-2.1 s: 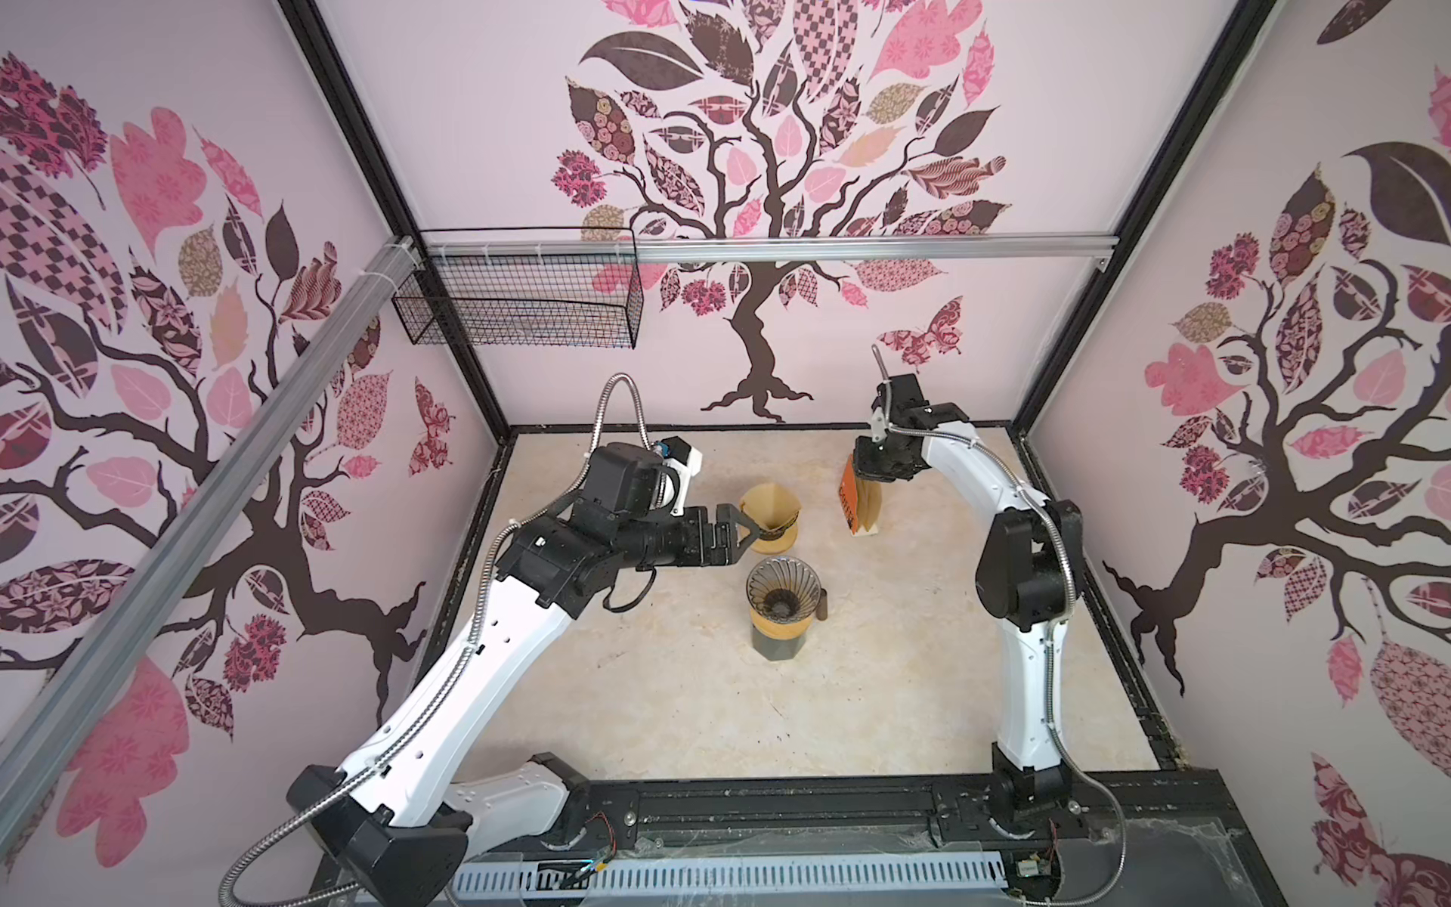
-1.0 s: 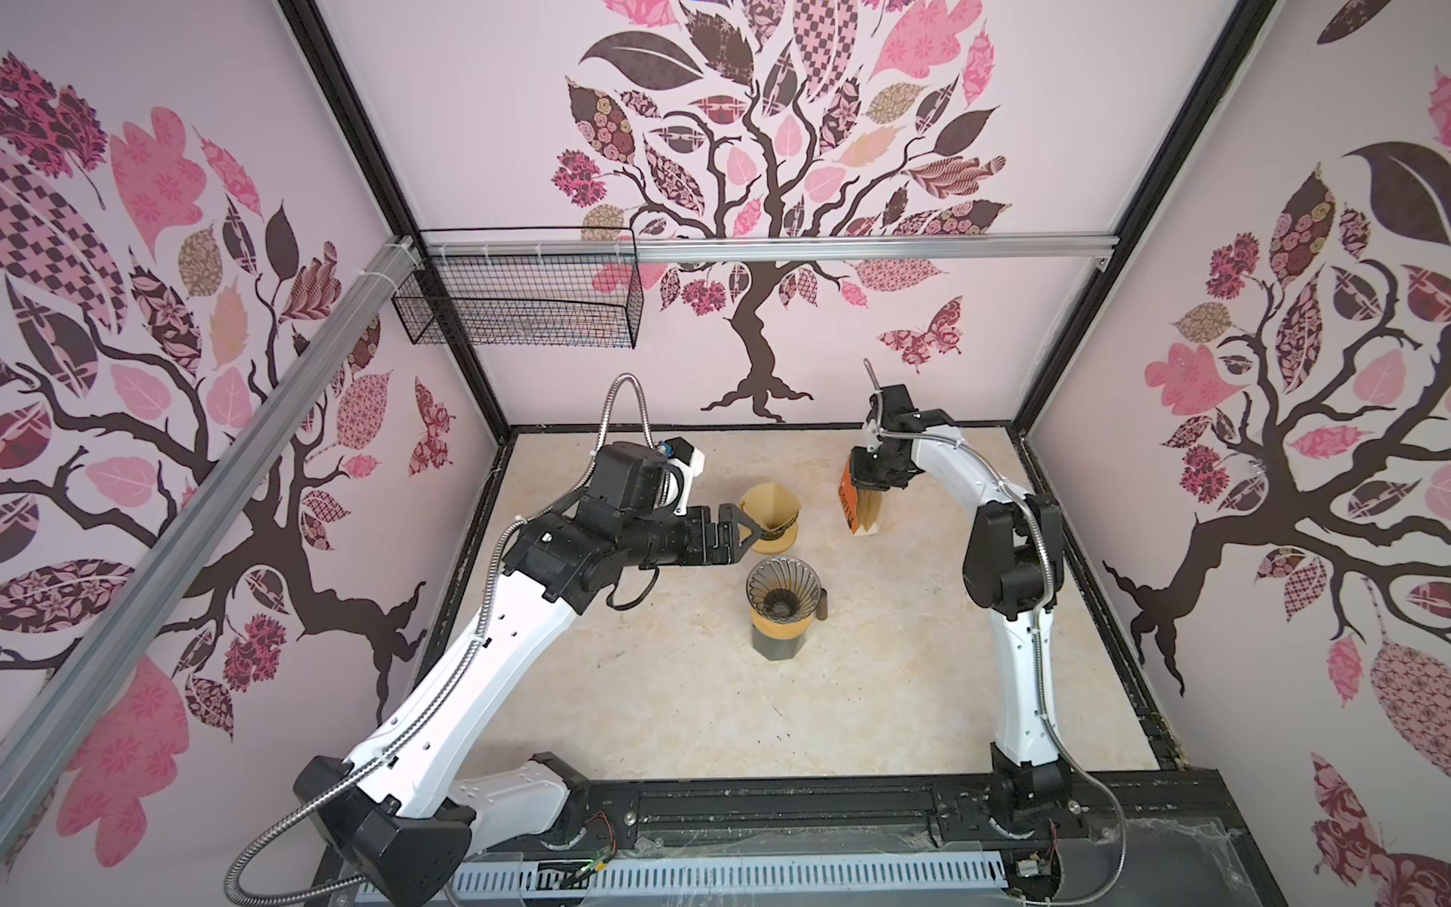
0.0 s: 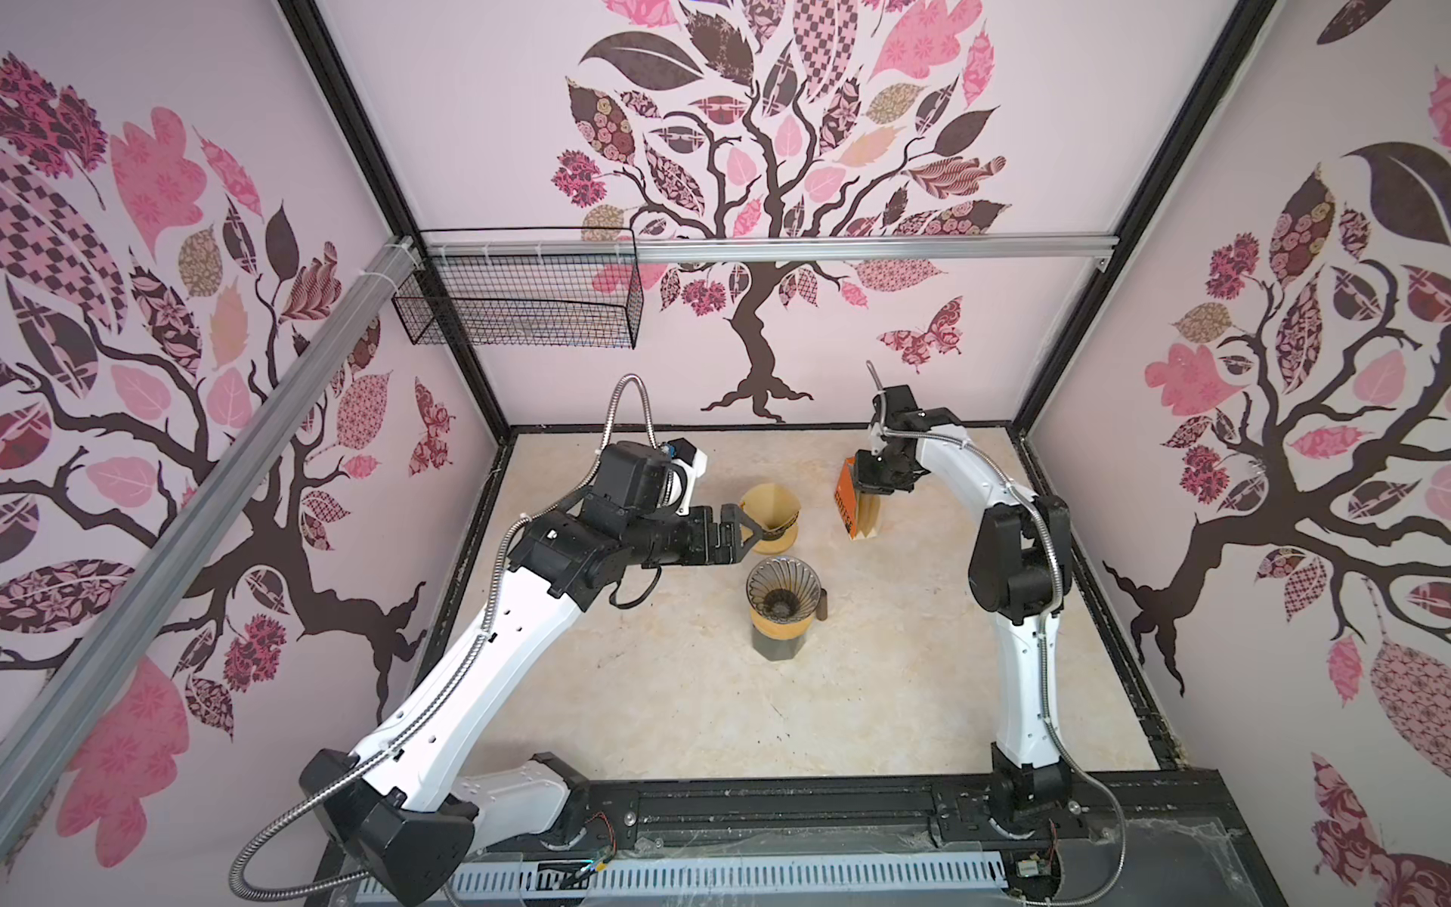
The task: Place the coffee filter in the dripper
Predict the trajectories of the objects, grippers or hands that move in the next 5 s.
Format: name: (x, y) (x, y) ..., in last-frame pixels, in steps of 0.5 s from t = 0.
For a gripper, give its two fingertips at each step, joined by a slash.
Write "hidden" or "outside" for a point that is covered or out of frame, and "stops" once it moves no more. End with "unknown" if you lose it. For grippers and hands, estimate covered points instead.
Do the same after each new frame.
brown paper coffee filter: (868, 503) (868, 501) (868, 498) (868, 495) (874, 483) (883, 472) (899, 477) (871, 500) (829, 553) (813, 576) (802, 585)
robot's left gripper: (706, 537)/(760, 534) (706, 537)/(760, 534) (707, 540)/(760, 536) (708, 544)/(762, 538) (700, 556)/(755, 553) (682, 567)/(737, 567) (678, 568)/(735, 562) (682, 543)/(740, 530) (679, 541)/(739, 535) (681, 549)/(740, 546) (706, 563)/(765, 572)
robot's right gripper: (865, 488)/(866, 488) (870, 479)/(871, 479) (874, 478)/(875, 478) (878, 467)/(879, 467) (888, 450)/(890, 450) (907, 442)/(908, 443) (921, 457)/(923, 458) (879, 476)/(880, 477) (837, 525)/(838, 526) (821, 560)/(822, 560) (815, 564)/(816, 565)

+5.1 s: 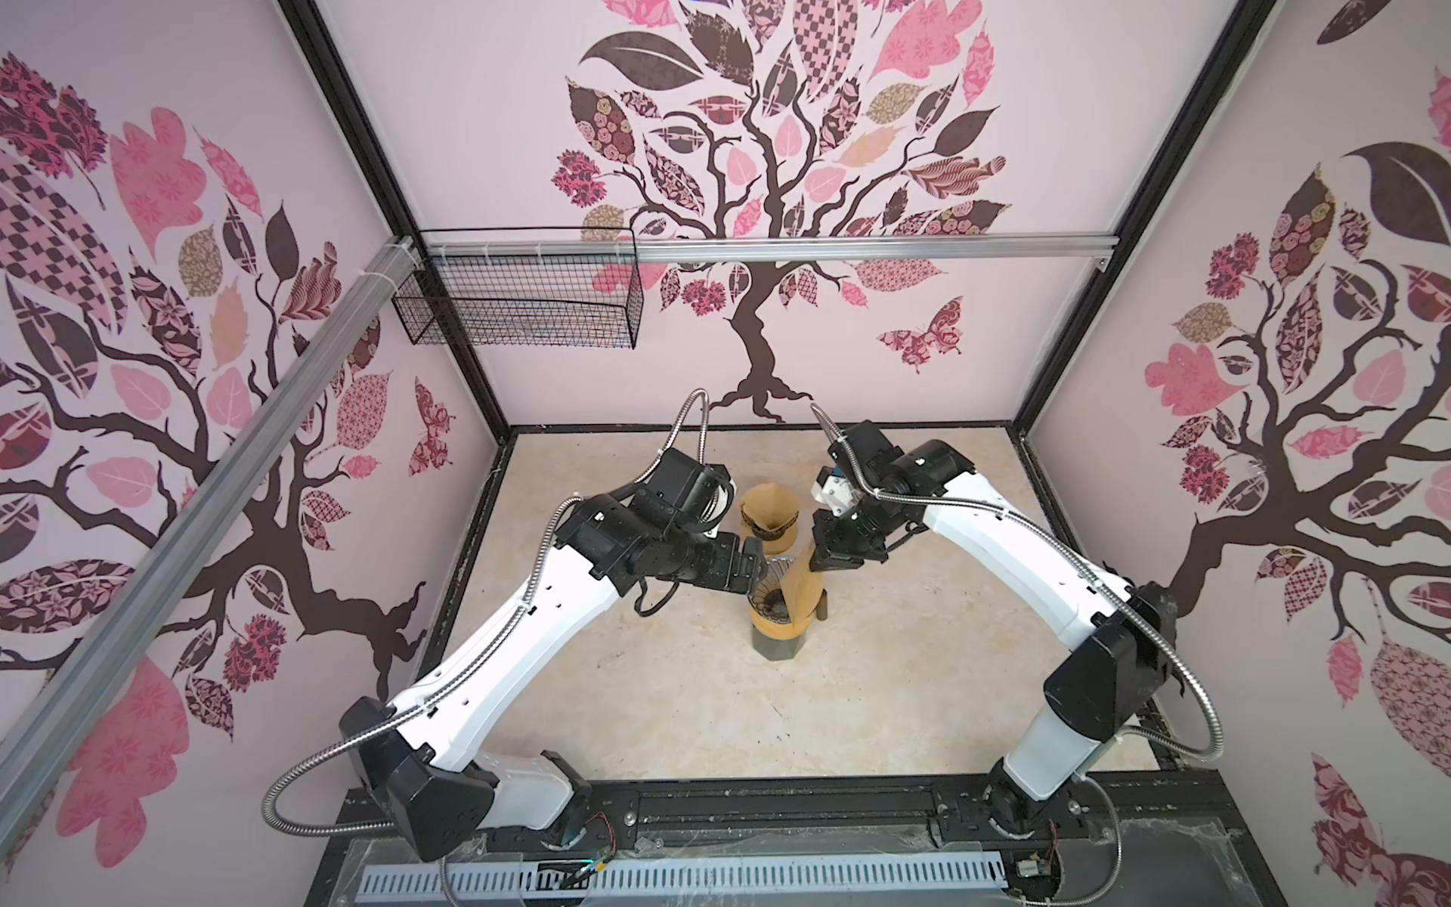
robot's right gripper: (811, 568)/(813, 568) (805, 572)/(806, 572) (806, 581)/(807, 581) (805, 577)/(806, 577) (803, 578)/(806, 578) (800, 577)/(813, 576) (794, 565)/(821, 563) (801, 581)/(830, 578) (804, 588)/(833, 585) stops

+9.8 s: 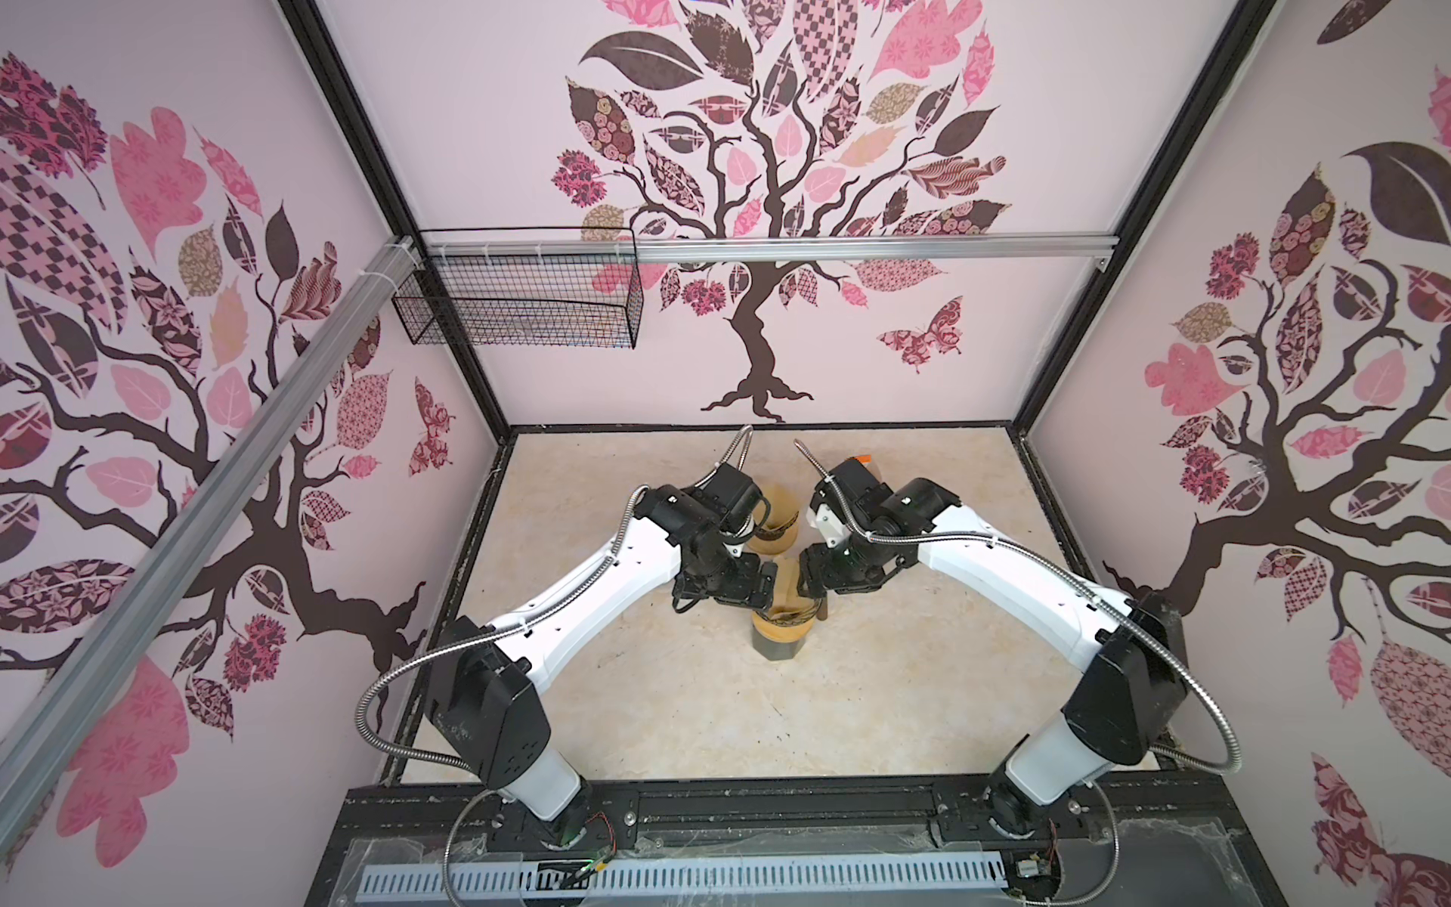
robot's left gripper: (710, 594)/(769, 603) (712, 603)/(770, 614) (715, 607)/(772, 619) (715, 608)/(772, 619) (705, 593)/(763, 600) (700, 595)/(759, 602) (697, 593)/(755, 598) (697, 592)/(755, 598) (698, 593)/(756, 598) (696, 586)/(754, 591) (690, 574)/(749, 578)

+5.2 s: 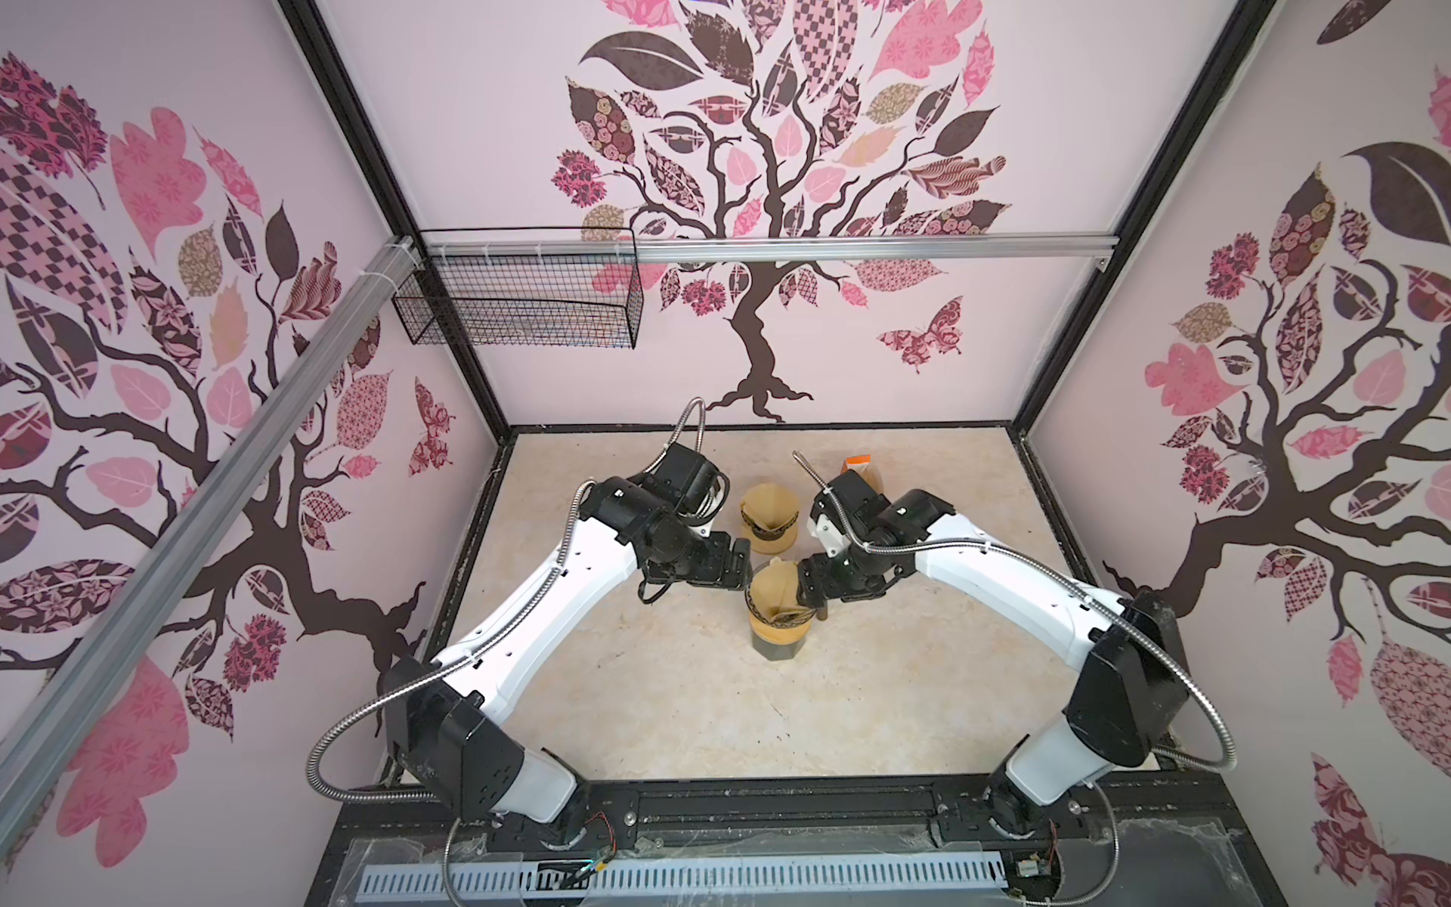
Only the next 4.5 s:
robot's left gripper: (690, 574)/(749, 578) (690, 563)/(748, 566) (616, 501)/(665, 470) (535, 549)/(591, 526) (524, 580)/(577, 560) (539, 550)/(593, 536) stops
robot's right gripper: (798, 601)/(839, 595) (789, 574)/(834, 569) (885, 462)/(937, 483) (907, 460)/(959, 484) (909, 472)/(962, 496) (950, 518)/(1002, 546) (946, 552)/(1000, 568) (920, 541)/(973, 544) stops

